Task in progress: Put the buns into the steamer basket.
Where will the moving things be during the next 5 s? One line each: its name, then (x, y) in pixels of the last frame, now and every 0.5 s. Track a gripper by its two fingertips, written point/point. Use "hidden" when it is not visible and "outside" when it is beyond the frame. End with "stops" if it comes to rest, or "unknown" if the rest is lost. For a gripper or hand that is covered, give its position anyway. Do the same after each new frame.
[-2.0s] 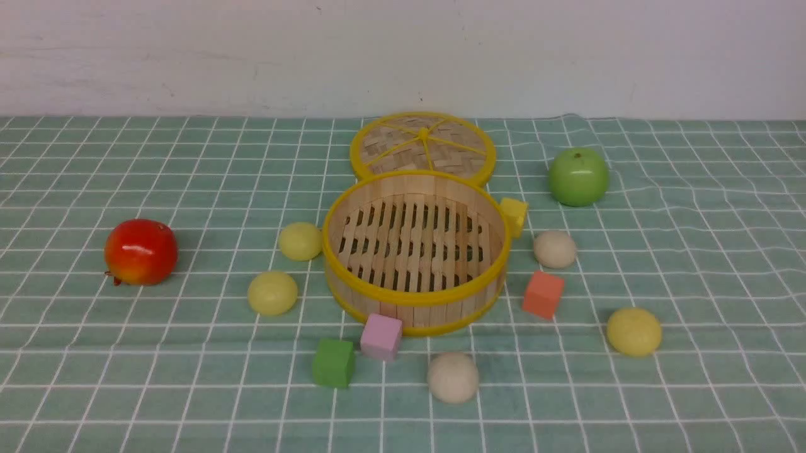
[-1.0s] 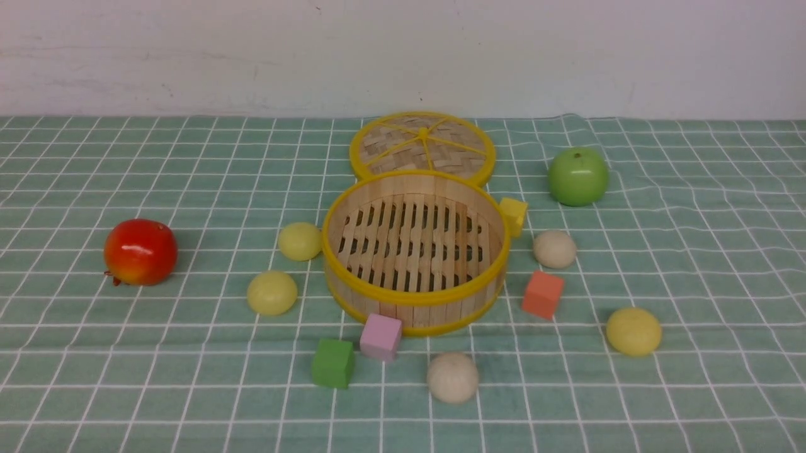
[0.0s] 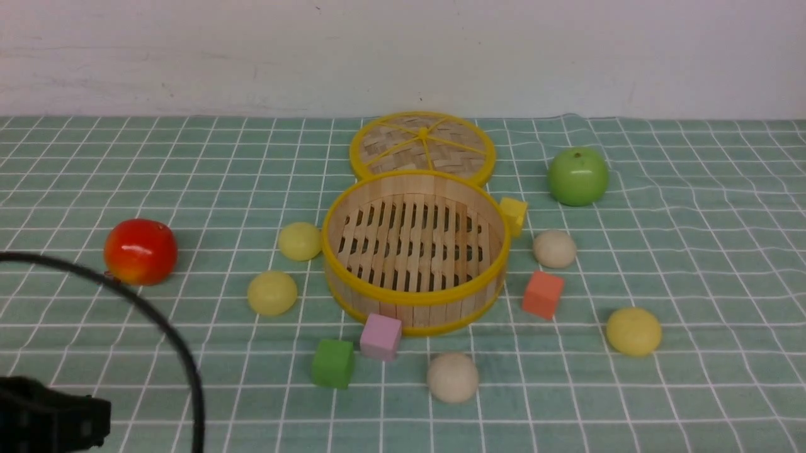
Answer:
yellow bun: (272, 292) (272, 292) (272, 292) (272, 292) (334, 272) (394, 260) (390, 272) stops
robot's left gripper: (83, 400)/(83, 400) (258, 322)/(258, 322) (253, 261)/(276, 261) (258, 276)/(283, 276) (288, 253)/(288, 253) (391, 253)/(394, 253) (346, 187)/(388, 188) (284, 219)/(308, 219) (288, 220)/(311, 222) (300, 221)/(301, 221) (297, 213)/(297, 213)

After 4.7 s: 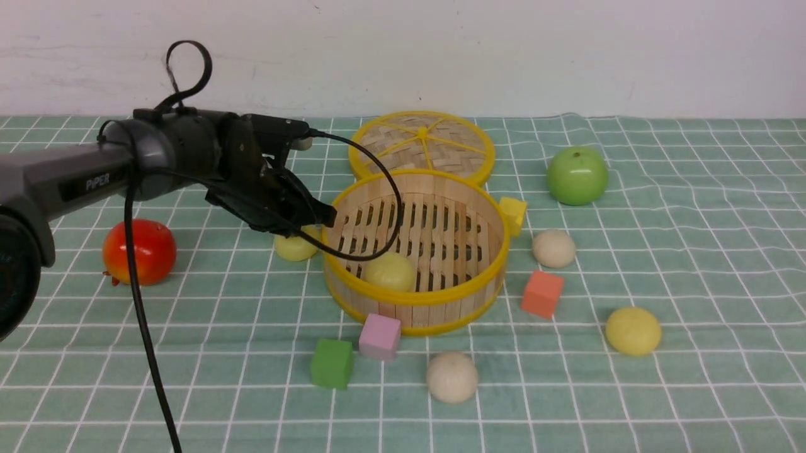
yellow bun: (296, 242) (297, 242) (298, 243) (298, 216) (323, 211) (342, 220) (346, 220) (350, 220) hidden hidden hidden
robot's left gripper: (298, 225)/(298, 225) (292, 209)/(301, 210) (289, 222)/(310, 225) (292, 221)/(292, 221) (344, 185)/(344, 185) (348, 208)/(351, 208) (352, 192)/(352, 192) (356, 195)/(356, 195) (342, 213)/(356, 214) (349, 119)/(349, 119) (464, 343)/(476, 348)

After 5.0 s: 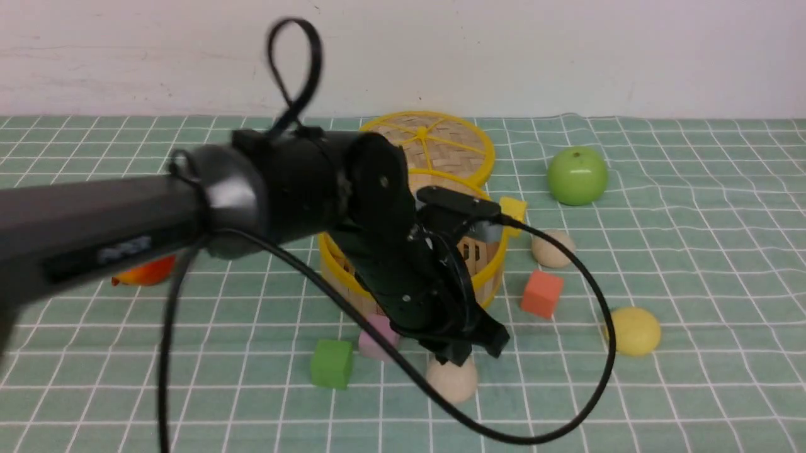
white bun: (452, 377) (452, 379) (445, 378) (444, 300) (440, 261) (436, 269) stops
robot's left gripper: (464, 343)/(476, 348) (455, 336)/(481, 350) (460, 355)/(466, 358) (479, 246)/(479, 246) (448, 250)/(448, 250) (436, 243)/(462, 251) (389, 58)/(389, 58) (184, 291)/(184, 291) (163, 340)/(163, 340) stops
robot's right gripper: outside outside outside outside outside outside outside outside outside outside (696, 323)/(704, 322)

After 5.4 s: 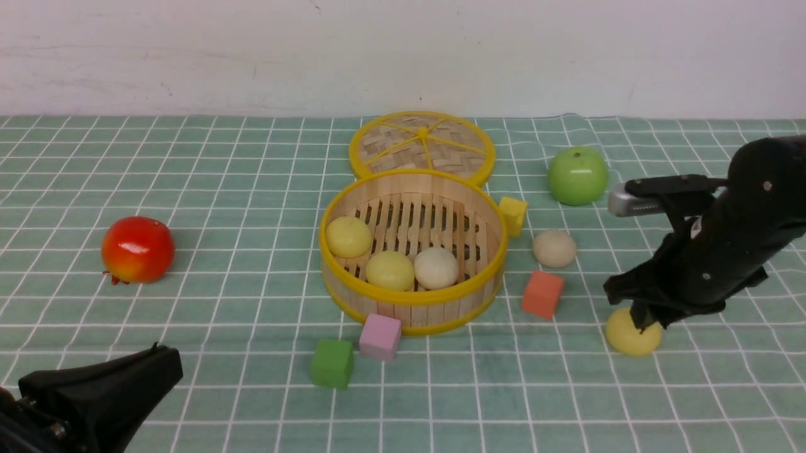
yellow bun: (633, 331) (633, 332) (622, 326) (545, 282) (467, 238) (462, 238) stops
white bun: (554, 248) (554, 248) (554, 248) (554, 248) (554, 248) (554, 248) (554, 248) (554, 248) (553, 248) (522, 217) (442, 190)
robot's right gripper: (633, 319)/(655, 317) (613, 317)/(639, 314) (625, 318)/(625, 318) (512, 193)/(513, 193) (461, 217)/(462, 217) (454, 228)/(463, 225) (510, 177)/(553, 158) (548, 227)/(571, 222) (535, 238)/(554, 235) (541, 168)/(542, 167) (437, 174)/(439, 174)

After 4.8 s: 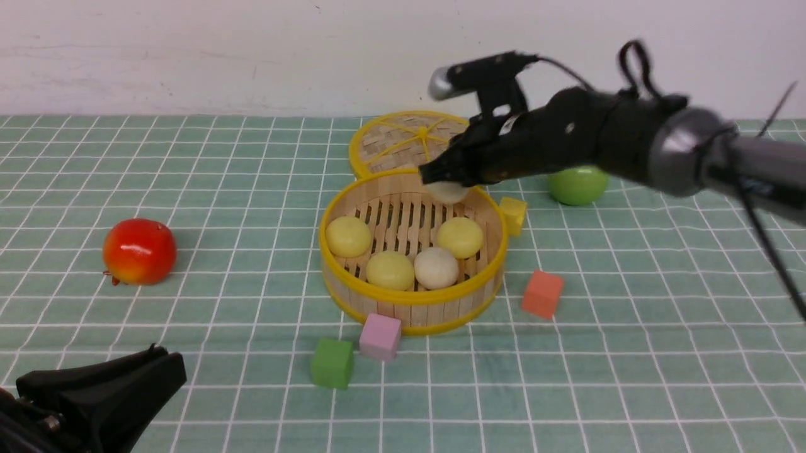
white bun: (447, 185) (433, 201) stops
robot's left gripper: (160, 344)/(171, 348) (160, 345)/(172, 349) (160, 345)/(172, 349) (160, 345)/(172, 349) (160, 346)/(172, 349) (159, 345)/(173, 350) (158, 345)/(174, 350) (161, 349)/(178, 355) (160, 349)/(179, 355) (131, 322)/(152, 327) outside
robot's right gripper: (449, 161)/(450, 161) (430, 184)/(436, 183) (416, 193)/(443, 187) (536, 137)/(558, 130) (732, 255)/(733, 255) outside outside outside stops

